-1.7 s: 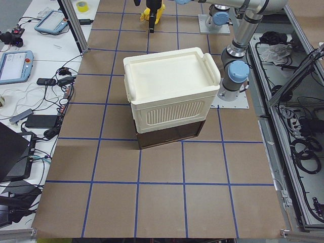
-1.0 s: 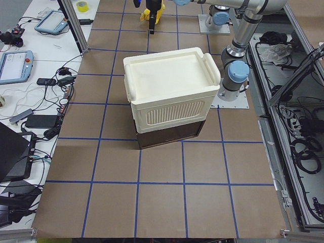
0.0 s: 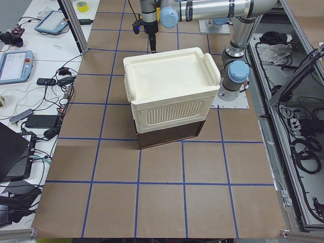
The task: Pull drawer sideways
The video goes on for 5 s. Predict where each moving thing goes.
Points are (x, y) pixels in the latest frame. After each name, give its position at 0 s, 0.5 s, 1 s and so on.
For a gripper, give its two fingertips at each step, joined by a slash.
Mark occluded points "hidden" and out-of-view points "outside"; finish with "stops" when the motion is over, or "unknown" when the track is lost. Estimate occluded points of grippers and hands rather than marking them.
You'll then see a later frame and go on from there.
robot gripper: (153, 53)/(153, 50) (153, 64)/(153, 61) (151, 72)/(151, 68) (149, 77)/(149, 74) (146, 82)/(147, 79) (146, 84)/(147, 80) (146, 85)/(147, 82) (147, 86)/(148, 83) stops

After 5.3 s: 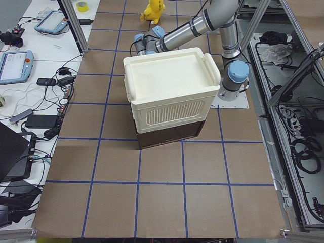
robot gripper: (147, 88)/(148, 85) (147, 88)/(148, 85) (146, 88)/(148, 85) (146, 89)/(147, 86) (146, 89)/(147, 86) (146, 88)/(147, 85) (145, 87)/(147, 84) (145, 86)/(146, 83) (144, 83)/(146, 80) (144, 81)/(145, 78) (143, 79)/(145, 76)

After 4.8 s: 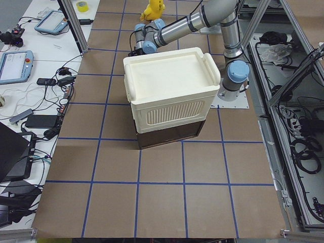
robot gripper: (143, 79)/(145, 76) (143, 79)/(144, 76) (143, 78)/(144, 75) (142, 78)/(144, 75) (141, 76)/(143, 73) (141, 76)/(143, 73) (141, 73)/(142, 70) (140, 68)/(142, 65) (141, 60)/(142, 57) (143, 50)/(145, 47) (146, 41)/(147, 38)

